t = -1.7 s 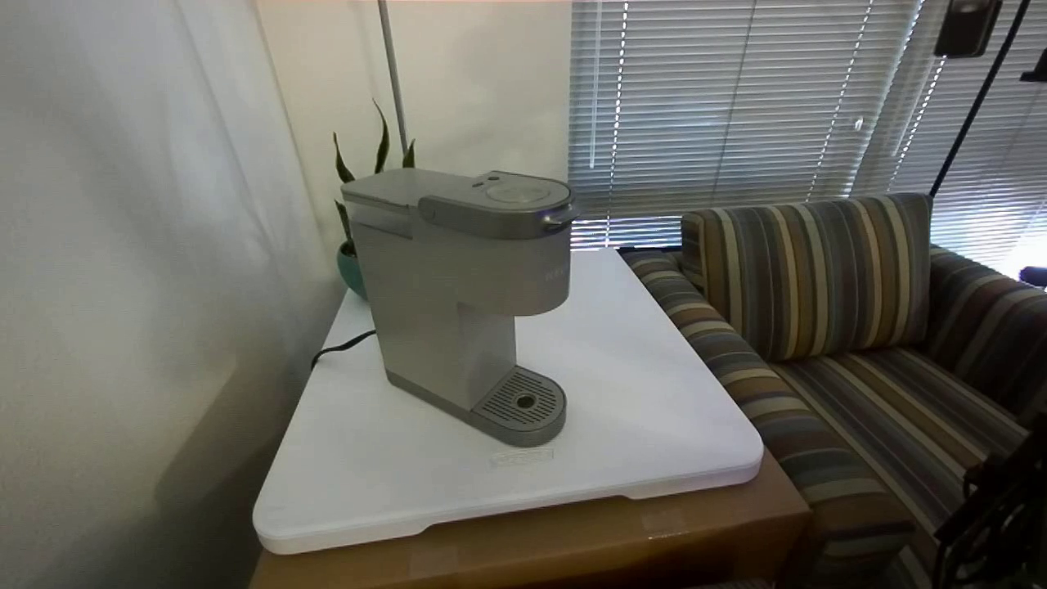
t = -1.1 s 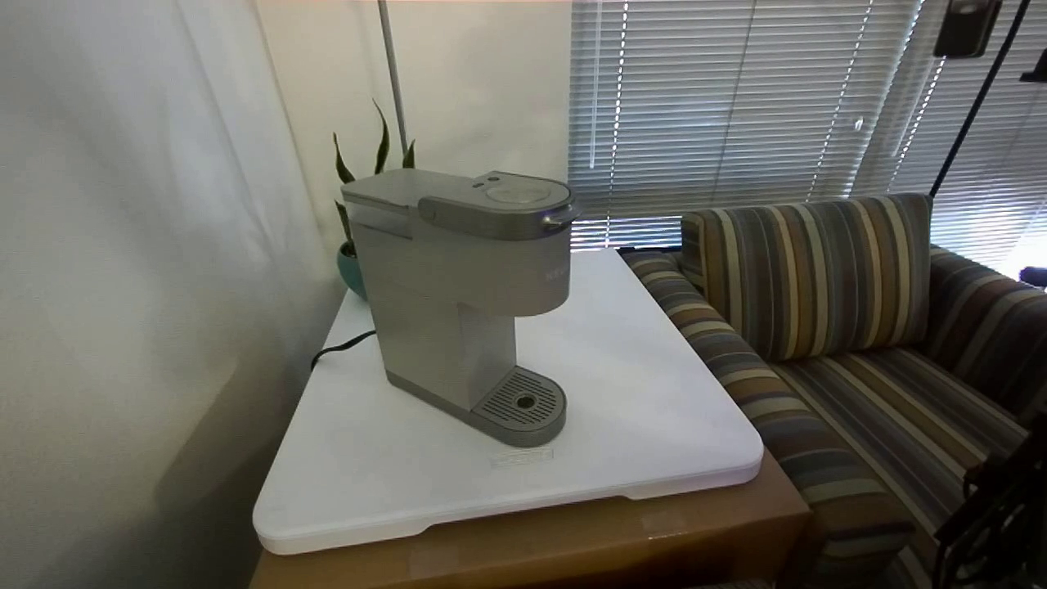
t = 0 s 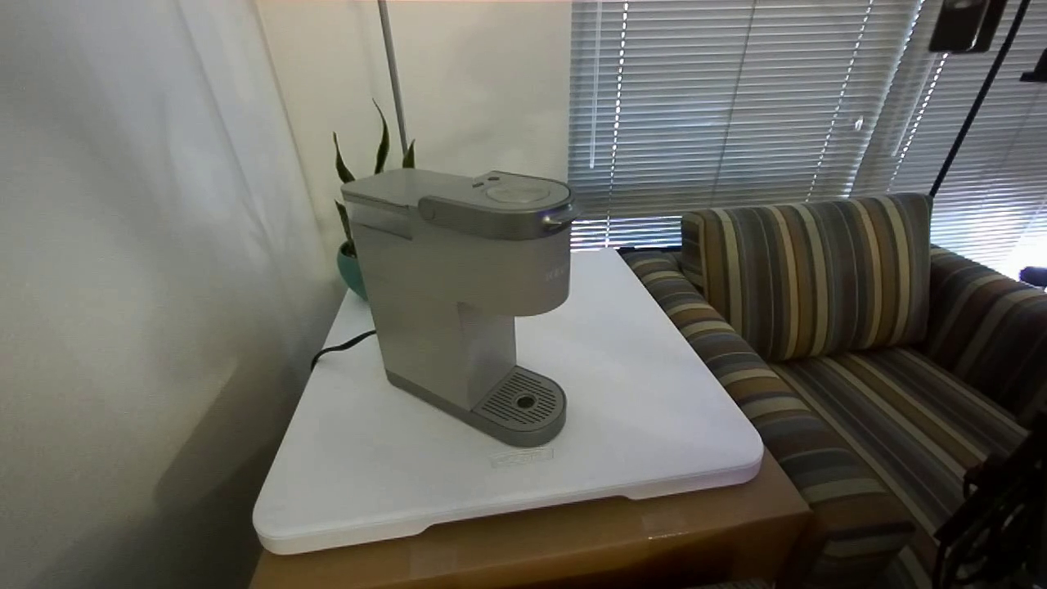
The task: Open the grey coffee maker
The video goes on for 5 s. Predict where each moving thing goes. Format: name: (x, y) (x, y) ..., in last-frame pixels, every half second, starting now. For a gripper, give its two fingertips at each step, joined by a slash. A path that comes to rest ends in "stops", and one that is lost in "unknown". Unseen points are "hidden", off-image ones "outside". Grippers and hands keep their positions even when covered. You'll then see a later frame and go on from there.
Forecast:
gripper: (960, 49)/(948, 50) (917, 79)/(906, 82) (898, 85)/(880, 89) (845, 104)/(782, 104) (829, 105)/(748, 98) (801, 141)/(711, 122) (774, 163)/(689, 131) (764, 190)/(683, 152) (729, 174)/(650, 141) (685, 182)/(605, 151) (681, 207)/(599, 162)

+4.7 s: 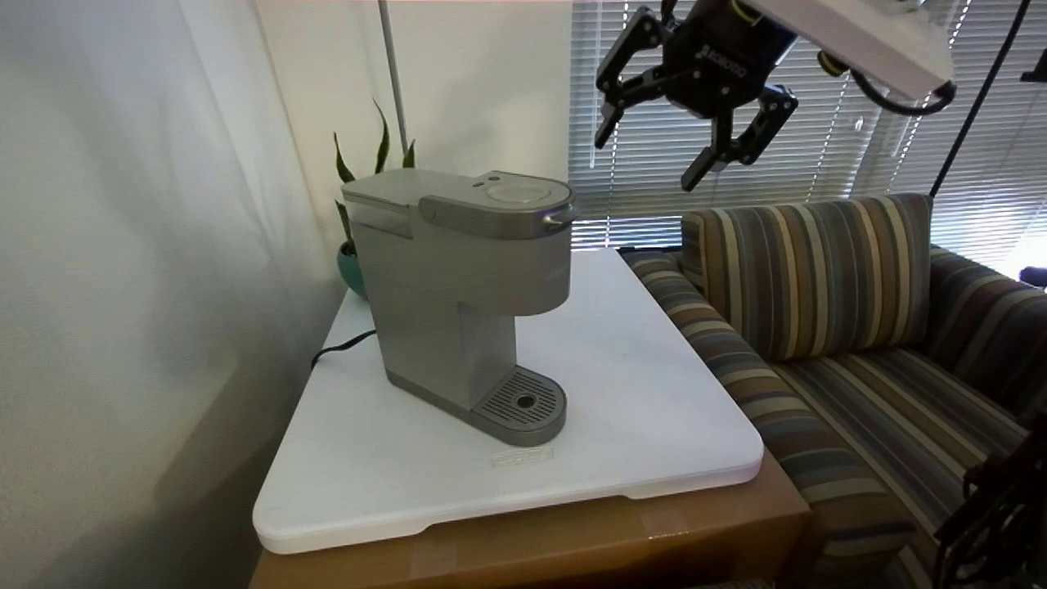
gripper: (679, 181)/(599, 144) (684, 217)/(601, 172) (671, 216)/(589, 164) (668, 215)/(586, 162) (658, 206)/(581, 144) (652, 233)/(576, 168) (658, 243)/(589, 178) (654, 249)/(587, 185) (645, 235)/(582, 166) (617, 217)/(553, 141) (610, 246)/(542, 168)

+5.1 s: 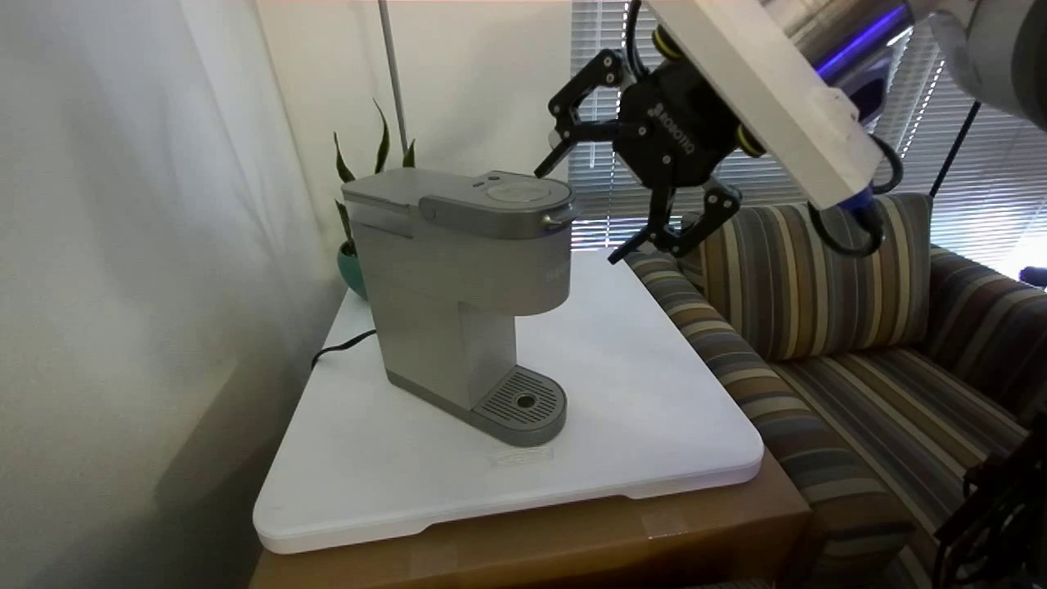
gripper: (611, 254)/(542, 177) (608, 243)/(564, 192) (599, 230)/(570, 196) (584, 217)/(578, 210) (583, 215)/(579, 210) (604, 226)/(566, 179) (618, 225)/(557, 147) (618, 239)/(556, 163) (609, 255)/(547, 182) (581, 237)/(543, 190) (558, 216)/(542, 196)

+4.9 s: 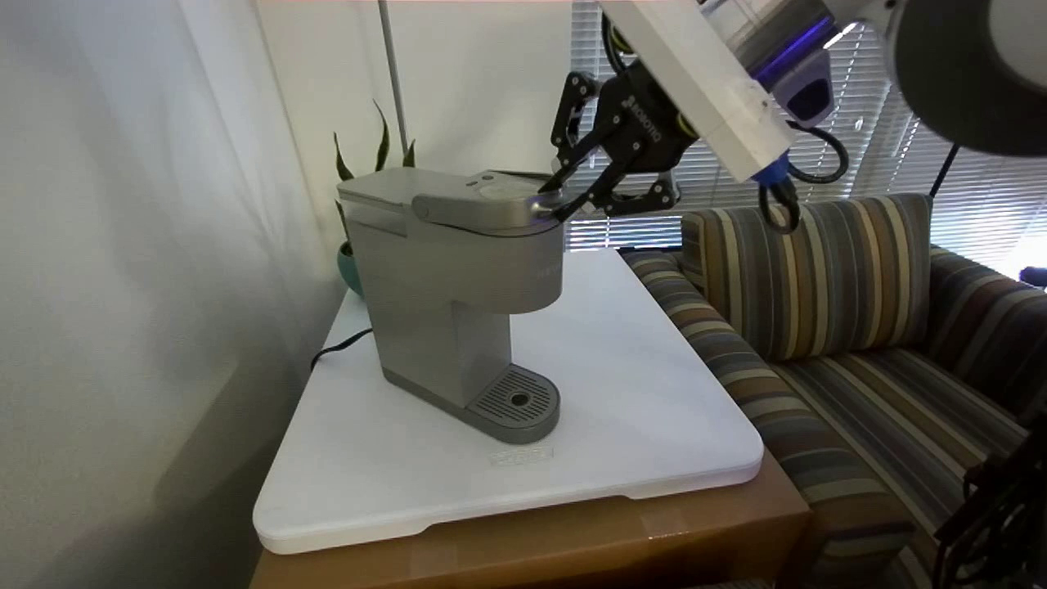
grey coffee maker: (452, 293) (450, 293) (455, 291) (465, 293) stops
gripper: (561, 217)/(544, 195) (557, 215)/(542, 196) (571, 211)/(555, 193) (592, 208)/(576, 191) (596, 196)/(579, 181) (598, 158)/(576, 147) (582, 112)/(558, 102) (558, 41)/(532, 32) (552, 42)/(526, 33) (561, 46)/(517, 31) (623, 35)/(533, 6)

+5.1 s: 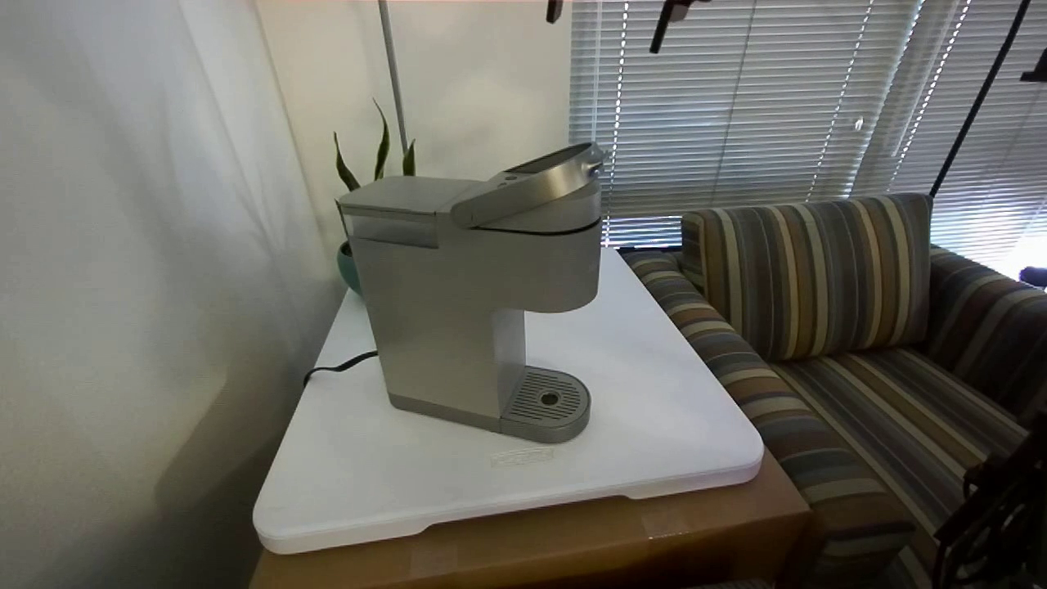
gripper: (646, 44)/(551, 16) (680, 110)/(583, 86) (704, 160)/(606, 137) (702, 195)/(625, 176) (650, 203)/(626, 196) (608, 206)/(607, 206) (607, 202)/(606, 202) (604, 189)/(603, 188) (601, 167)/(601, 167) (597, 149)/(596, 148) (578, 136)/(577, 136)

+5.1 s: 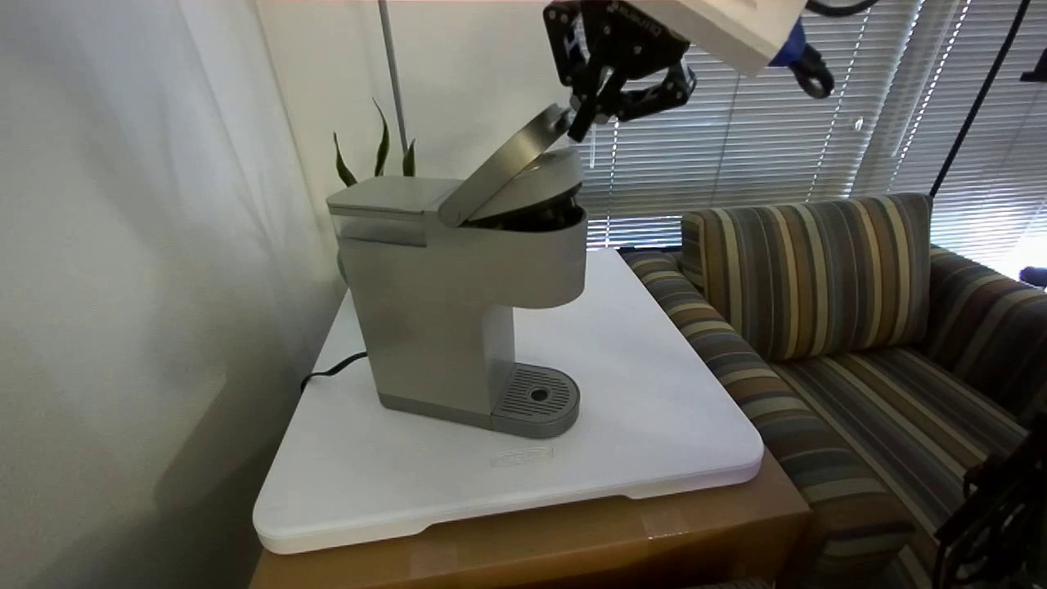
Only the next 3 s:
gripper: (572, 133)/(571, 133) (551, 119)/(550, 118) (531, 73)/(531, 73) (508, 43)/(507, 42) (526, 84)/(493, 52) (548, 87)/(484, 26) (614, 33)/outside

